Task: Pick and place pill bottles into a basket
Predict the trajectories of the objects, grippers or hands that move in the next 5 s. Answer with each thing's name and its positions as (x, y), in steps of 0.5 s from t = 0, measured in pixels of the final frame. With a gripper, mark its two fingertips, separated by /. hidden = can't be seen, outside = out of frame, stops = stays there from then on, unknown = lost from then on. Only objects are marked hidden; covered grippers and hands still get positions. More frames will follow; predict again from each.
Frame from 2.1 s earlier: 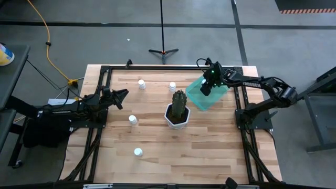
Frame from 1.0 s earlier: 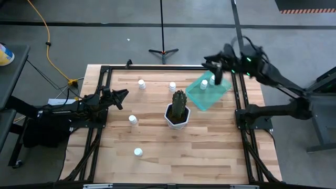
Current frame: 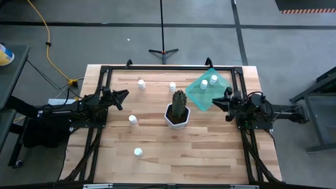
robot's left gripper: (127, 90)/(129, 92) (127, 90)/(129, 92) (127, 88)/(129, 92) (125, 89)/(126, 96) (130, 98)/(131, 106) (133, 106)/(134, 117) (133, 112)/(134, 124) (131, 113)/(132, 124) (132, 112)/(133, 123) stops
robot's right gripper: (212, 102)/(212, 100) (211, 105)/(211, 104) (211, 102)/(211, 102) (210, 107)/(210, 107) stops

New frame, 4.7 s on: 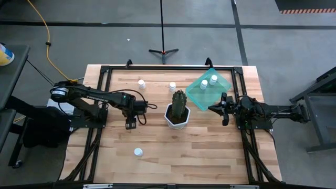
white pill bottle: (133, 120) hidden (147, 102) (151, 95) (151, 86) (149, 76) (153, 70) (159, 63) (162, 60) stops
robot's left gripper: (132, 114)/(133, 121) (133, 112)/(135, 118) (145, 98)/(145, 104) (149, 92)/(149, 98) (149, 84)/(150, 89) (145, 74)/(148, 77) (150, 70)/(154, 73) (155, 63)/(159, 67) (158, 60)/(163, 64) (160, 62)/(165, 66) (161, 60)/(166, 64)
robot's right gripper: (208, 108)/(208, 108) (208, 108)/(208, 108) (213, 99)/(213, 97) (214, 90)/(216, 80) (192, 85)/(193, 74) (172, 79)/(172, 70) (166, 79)/(165, 69) (169, 75)/(168, 66) (173, 73)/(172, 63) (168, 68)/(166, 58) (166, 66)/(165, 55)

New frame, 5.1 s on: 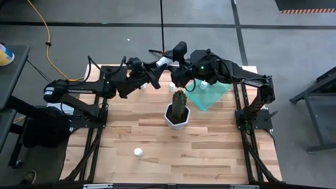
white pill bottle: (164, 61) (165, 60) (165, 59) (172, 58) (185, 57) (195, 58) (200, 65) (199, 75) (202, 76) (206, 81) (205, 89)
robot's left gripper: (161, 60)/(166, 64) (162, 60)/(167, 63) (161, 59)/(168, 65) (141, 50)/(149, 56) (131, 56)/(137, 60) (130, 58)/(136, 63) (129, 59)/(136, 64) (126, 59)/(133, 63) stops
robot's right gripper: (166, 66)/(164, 55) (166, 63)/(165, 56) (167, 60)/(166, 54) (171, 56)/(171, 49) (183, 52)/(183, 45) (195, 62)/(195, 56) (200, 69)/(199, 64) (198, 79)/(197, 75) (198, 78)/(200, 74) (201, 85)/(205, 82) (201, 89)/(204, 86)

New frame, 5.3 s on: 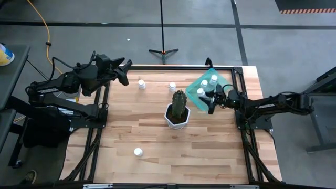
white pill bottle: (202, 94) (203, 80) (201, 80) (198, 86) (198, 86) (193, 87) (193, 89) (190, 89) (191, 90) (195, 94) (198, 97)
robot's right gripper: (199, 97)/(200, 93) (201, 82)/(203, 79) (197, 82)/(199, 78) (194, 89)/(196, 85) (194, 90)/(196, 87) (190, 89)/(192, 85) (190, 91)/(192, 88) (187, 92)/(189, 88) (187, 91)/(190, 87) (187, 91)/(189, 87) (188, 85)/(189, 82)

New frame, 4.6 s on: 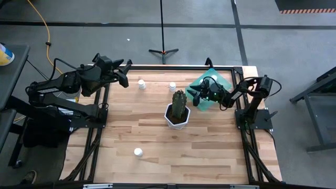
white pill bottle: (142, 85) (142, 85) (142, 85) (142, 85) (142, 85) hidden hidden (142, 85) (142, 85) (144, 83) (150, 79)
robot's left gripper: (123, 60)/(131, 65) (123, 60)/(131, 65) (124, 60)/(131, 65) (133, 68)/(140, 75) (144, 74)/(149, 82) (145, 71)/(147, 79) (144, 76)/(145, 83) (141, 78)/(142, 85) (141, 81)/(142, 87) (141, 80)/(142, 85) (144, 75)/(146, 81)
robot's right gripper: (187, 90)/(189, 87) (190, 84)/(191, 80) (204, 95)/(204, 92) (210, 98)/(210, 97) stops

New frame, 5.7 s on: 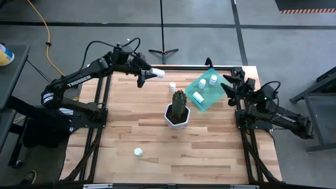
white pill bottle: (157, 73) (162, 70) (164, 65) (165, 61) (165, 61) (165, 61) (165, 62) (165, 62) (170, 61) (185, 63) (197, 67)
robot's left gripper: (155, 69)/(156, 76) (160, 68)/(161, 74) (162, 58)/(163, 65) (164, 59)/(164, 67) (164, 58)/(163, 66) (164, 58)/(163, 66) (164, 58)/(163, 66) (164, 58)/(163, 67) (160, 55)/(160, 66) (152, 58)/(153, 68) (152, 64)/(153, 73)
robot's right gripper: (221, 83)/(222, 76) (216, 80)/(217, 71) (202, 75)/(203, 63) (186, 69)/(187, 57) (174, 70)/(174, 57) (170, 69)/(170, 56) (169, 68)/(169, 57) (169, 66)/(169, 58) (172, 65)/(172, 57) (187, 62)/(188, 55) (204, 73)/(206, 68)

